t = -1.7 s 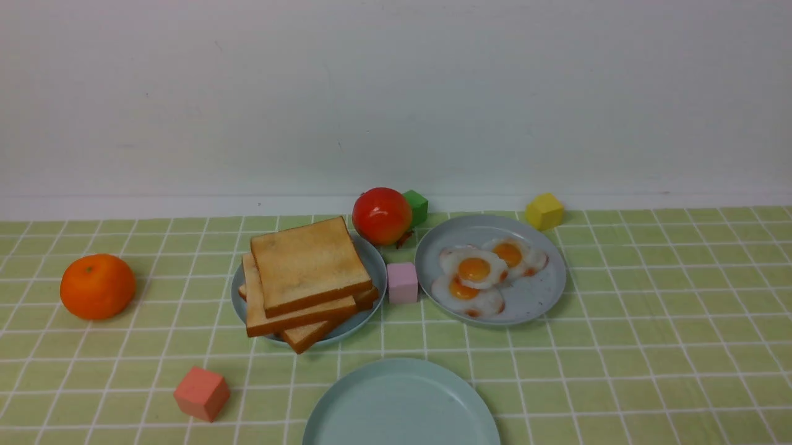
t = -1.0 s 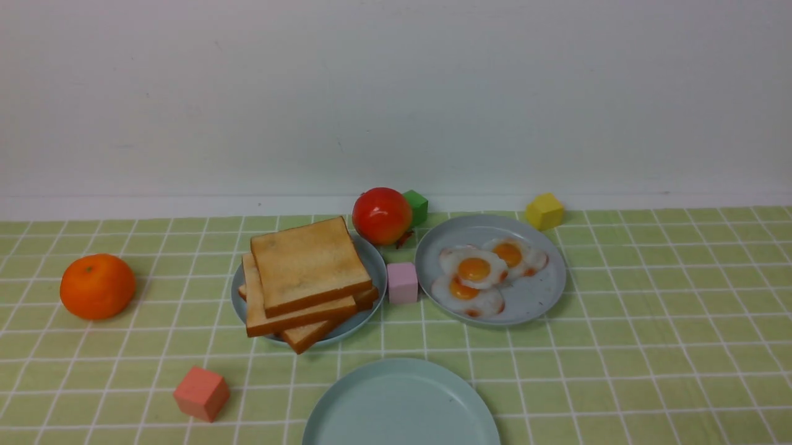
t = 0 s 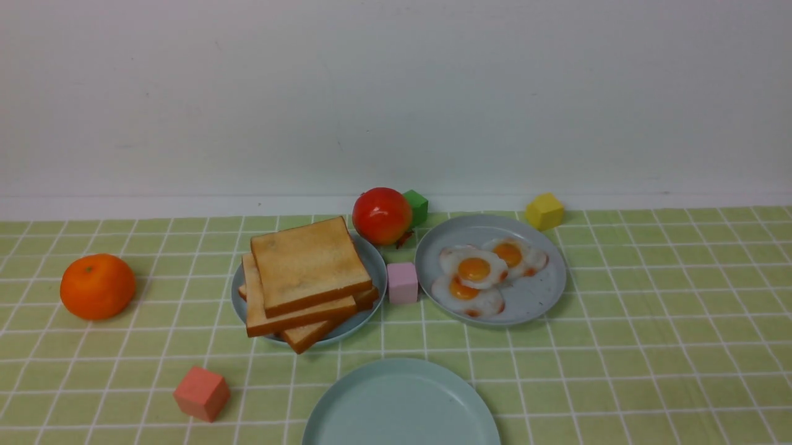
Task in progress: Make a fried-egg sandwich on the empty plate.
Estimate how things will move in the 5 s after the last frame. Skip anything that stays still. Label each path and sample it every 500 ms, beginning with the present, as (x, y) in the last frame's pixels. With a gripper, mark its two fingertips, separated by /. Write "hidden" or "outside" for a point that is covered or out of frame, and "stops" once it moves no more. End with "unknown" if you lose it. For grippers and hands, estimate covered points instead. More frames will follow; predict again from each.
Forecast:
toast slice: (309, 265) (309, 265) (309, 265) (309, 265) (312, 263) (316, 262) (329, 281) (383, 383) (389, 415) stops
robot's left gripper: outside outside outside (61, 307)/(91, 287) (237, 280)/(259, 263) (256, 291)/(276, 275) (274, 267)/(275, 266) (347, 389)/(348, 389) (328, 443)/(354, 434) (360, 271)/(413, 283) (368, 280)/(368, 280)
robot's right gripper: outside outside outside (742, 311)/(773, 316) (690, 355)/(715, 356) (687, 369)/(713, 370) (686, 381)/(711, 383) (686, 386)/(711, 388) (678, 352)/(703, 355) (612, 244)/(645, 258) (511, 249)/(533, 271)

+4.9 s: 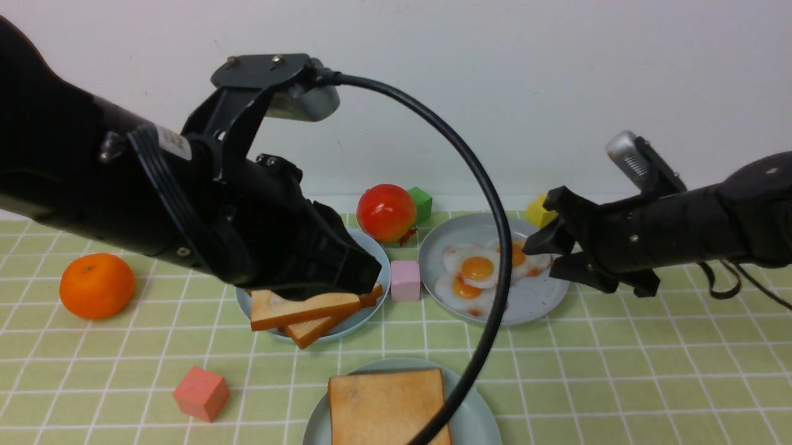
toast slice: (303, 281) (303, 281) (303, 281) (303, 281) (303, 281) (303, 281) (303, 281) (305, 281) (308, 282) (386, 352) (394, 396)
fried egg: (476, 267) (476, 267) (475, 266) (462, 282) (405, 363) (399, 421) (406, 424) (406, 424) (406, 424) (406, 424) hidden
robot's left gripper: (370, 278)/(370, 278) (364, 280)/(364, 280) (362, 283)/(362, 283) (317, 307)/(317, 307) (170, 369)/(170, 369) (174, 383)/(179, 383) (251, 362)/(257, 361) (222, 295)/(251, 281) (259, 311)/(270, 306) (327, 348)/(329, 348) outside/(341, 444)
robot's right gripper: (525, 247)/(550, 268) (493, 251)/(511, 274) (494, 259)/(505, 272) (497, 249)/(500, 253) (442, 343)/(447, 347) (423, 396)/(451, 403) (560, 279)/(617, 258) (691, 321)/(691, 321) (674, 348)/(674, 348) (675, 354)/(675, 353) (676, 357)/(677, 356)

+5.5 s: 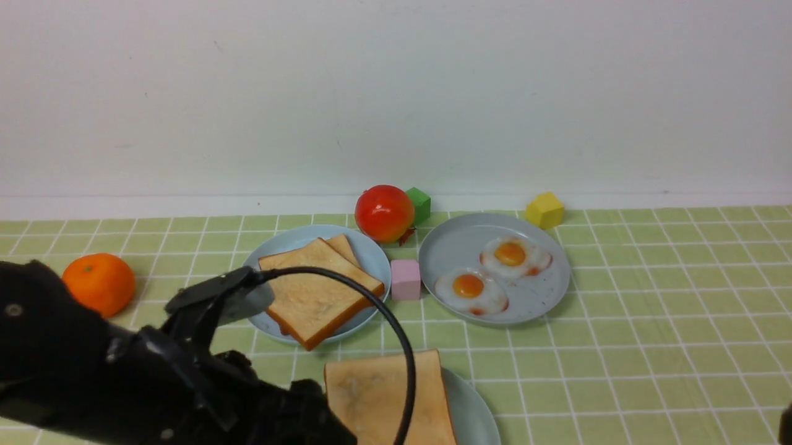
robot's right gripper: (786, 430)/(788, 428) outside outside outside outside (791, 429)/outside outside outside stops

